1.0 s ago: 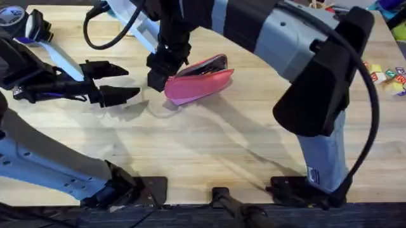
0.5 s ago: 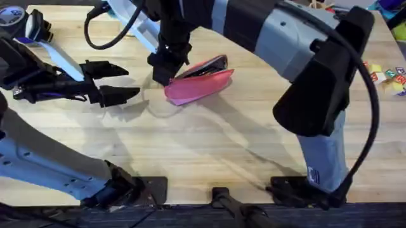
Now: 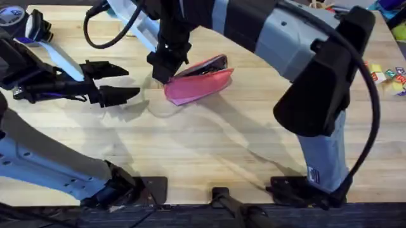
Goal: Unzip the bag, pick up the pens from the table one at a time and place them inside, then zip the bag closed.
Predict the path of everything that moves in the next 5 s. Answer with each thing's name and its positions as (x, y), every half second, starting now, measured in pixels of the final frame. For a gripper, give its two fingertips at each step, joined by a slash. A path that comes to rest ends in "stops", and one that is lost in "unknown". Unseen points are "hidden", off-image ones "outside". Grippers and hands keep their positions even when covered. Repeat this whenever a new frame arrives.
robot's left gripper: (128, 72)/(138, 87) (138, 72)/(147, 87) (157, 71)/(163, 89) (163, 69)/(168, 88) (168, 70)/(172, 91) (175, 73)/(177, 88) (176, 80)/(176, 80) (176, 80)/(176, 80) (177, 79)/(177, 79) stops
robot's right gripper: (166, 78)/(166, 78) (166, 66)/(166, 66) (166, 66)/(166, 66) (167, 65)/(167, 65) (167, 65)/(167, 65) (167, 65)/(167, 65) (168, 66)/(168, 66) (184, 60)/(184, 60) (206, 52)/(206, 52) (221, 45)/(221, 45) (237, 49)/(237, 49)

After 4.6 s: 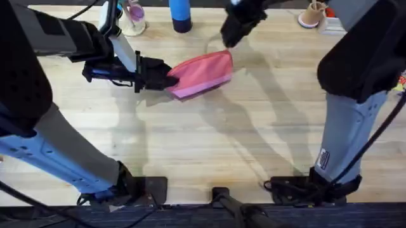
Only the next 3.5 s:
robot's left gripper: (178, 77)/(178, 77) (179, 77)/(179, 78) (179, 78)/(179, 78) (176, 79)/(176, 79) (175, 71)/(178, 88) (174, 74)/(177, 94) (142, 31)/(151, 49) (120, 10)/(143, 22)
robot's right gripper: (230, 43)/(230, 43) (238, 55)/(238, 55) (238, 57)/(238, 57) (240, 39)/(265, 25) (244, 30)/(271, 14) (257, 28)/(286, 10) (261, 42)/(289, 24) (266, 38)/(295, 20)

